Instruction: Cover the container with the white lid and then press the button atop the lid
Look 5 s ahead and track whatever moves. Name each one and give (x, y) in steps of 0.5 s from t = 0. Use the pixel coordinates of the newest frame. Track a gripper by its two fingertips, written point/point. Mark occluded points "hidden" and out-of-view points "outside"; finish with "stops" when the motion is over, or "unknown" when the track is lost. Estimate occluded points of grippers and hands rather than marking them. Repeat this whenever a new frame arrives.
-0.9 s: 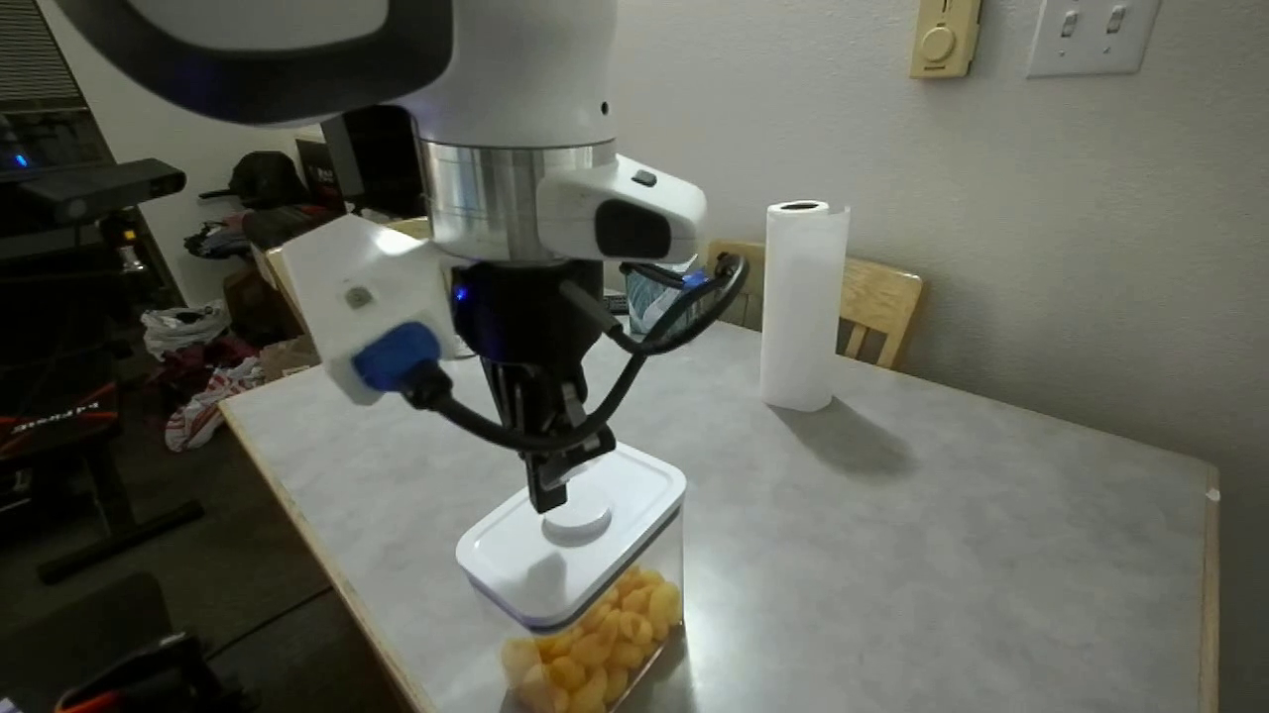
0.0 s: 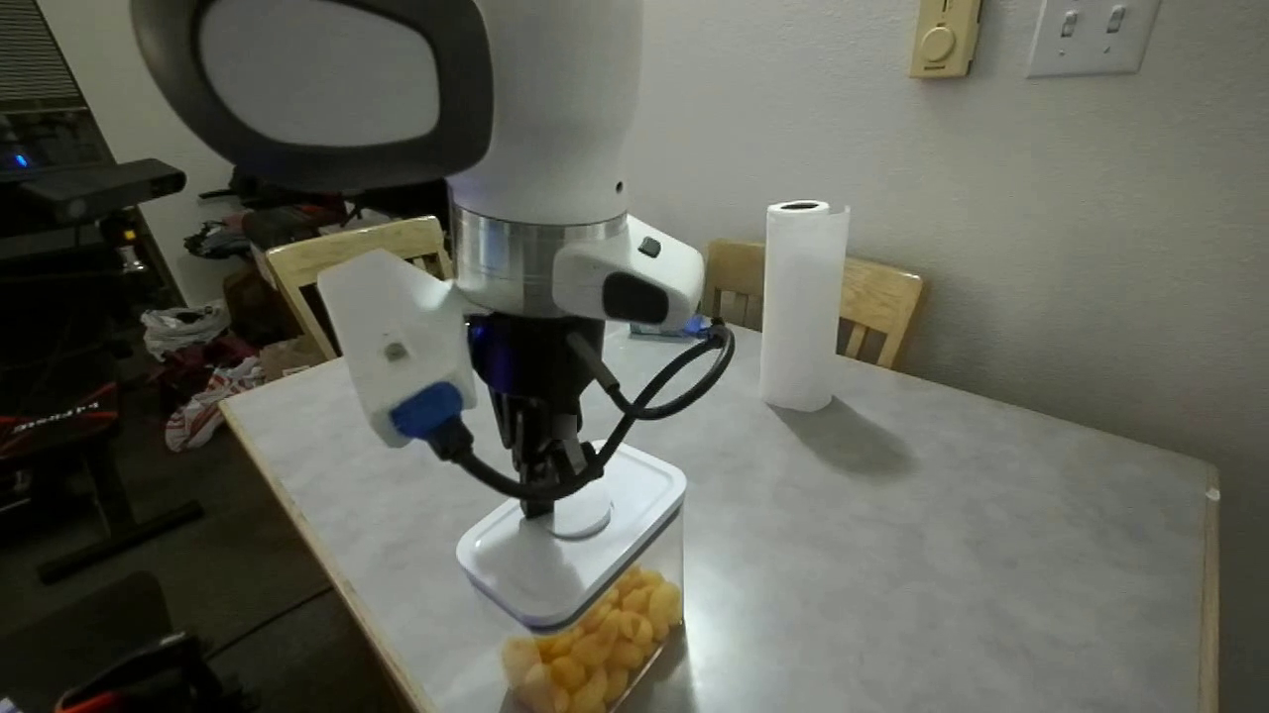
gripper: (538, 514)/(537, 513) (535, 493)/(534, 492) (549, 489)/(549, 488) (570, 492)/(570, 491) (583, 506)/(582, 505) (585, 508)/(584, 508) (590, 508)/(590, 508) (589, 499)/(588, 498) (590, 505)/(590, 504) (618, 502)/(613, 493) (637, 449)/(636, 448)

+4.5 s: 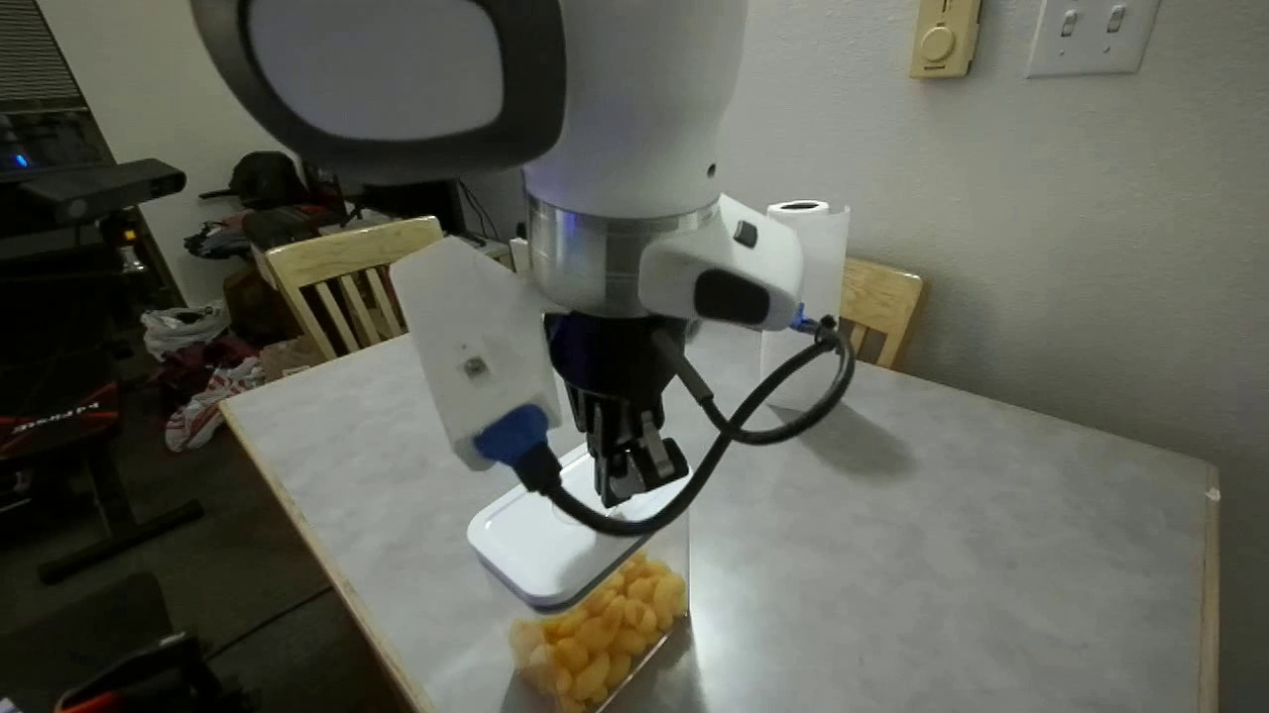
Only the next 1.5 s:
gripper: (616, 504)/(610, 495) (637, 452)/(636, 451) (622, 443)/(599, 414) (492, 516)/(476, 428)

